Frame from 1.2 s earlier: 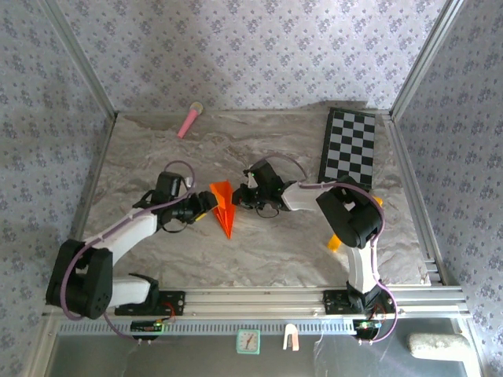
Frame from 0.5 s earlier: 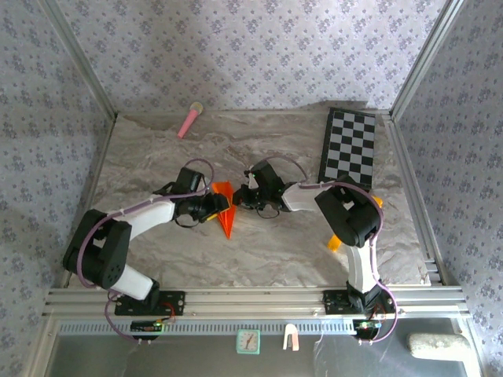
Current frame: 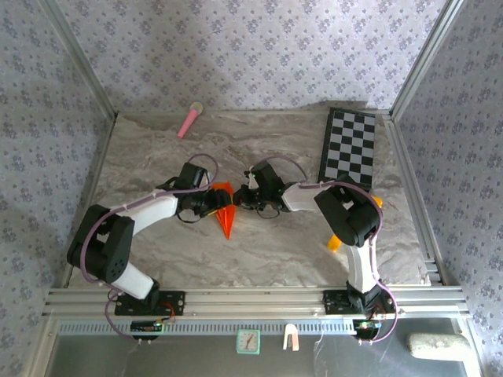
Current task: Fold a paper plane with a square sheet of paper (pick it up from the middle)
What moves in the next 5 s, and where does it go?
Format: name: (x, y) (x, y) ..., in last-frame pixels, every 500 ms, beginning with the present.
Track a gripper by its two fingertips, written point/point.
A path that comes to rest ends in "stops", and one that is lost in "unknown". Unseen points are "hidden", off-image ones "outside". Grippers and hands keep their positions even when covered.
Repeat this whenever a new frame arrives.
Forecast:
orange paper plane: (225, 207) (226, 207) (226, 208) (226, 208) (226, 205) (227, 191) (228, 178) stops
robot's left gripper: (218, 209)/(230, 203) (219, 213)/(231, 207) (222, 219)/(230, 216) (222, 217)/(227, 216) (224, 217)/(225, 216) (221, 193)/(222, 193) (225, 186)/(227, 186) (223, 189)/(229, 189) (219, 189)/(230, 189) (221, 187)/(232, 187) (219, 186)/(231, 185)
robot's right gripper: (233, 202)/(233, 202) (233, 203)/(233, 203) (233, 203)/(233, 203) (233, 203)/(233, 203) (232, 202)/(234, 203) (255, 181)/(270, 185) (271, 184)/(288, 188) stops

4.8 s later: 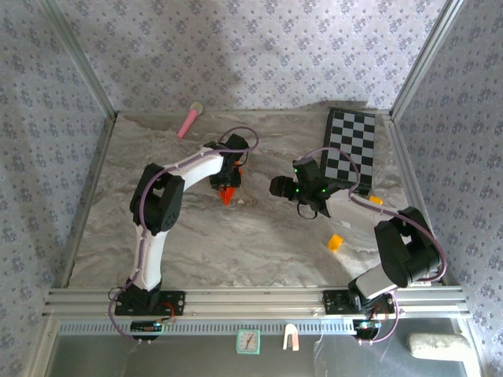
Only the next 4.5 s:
robot's left gripper: (220, 186)/(232, 185) (218, 188)/(230, 187) (217, 188)/(231, 188) (219, 185)/(236, 184) (206, 161)/(232, 158) (143, 163)/(173, 153) (123, 185)/(151, 175) (134, 180)/(161, 176) (143, 187)/(169, 184) (143, 180)/(169, 178)
robot's right gripper: (274, 186)/(291, 190) (274, 186)/(291, 190) (274, 186)/(291, 191) (274, 186)/(291, 190) (279, 177)/(301, 181) (318, 152)/(349, 156) (349, 181)/(378, 188) (334, 182)/(361, 182) (334, 179)/(362, 179) (336, 178)/(363, 179)

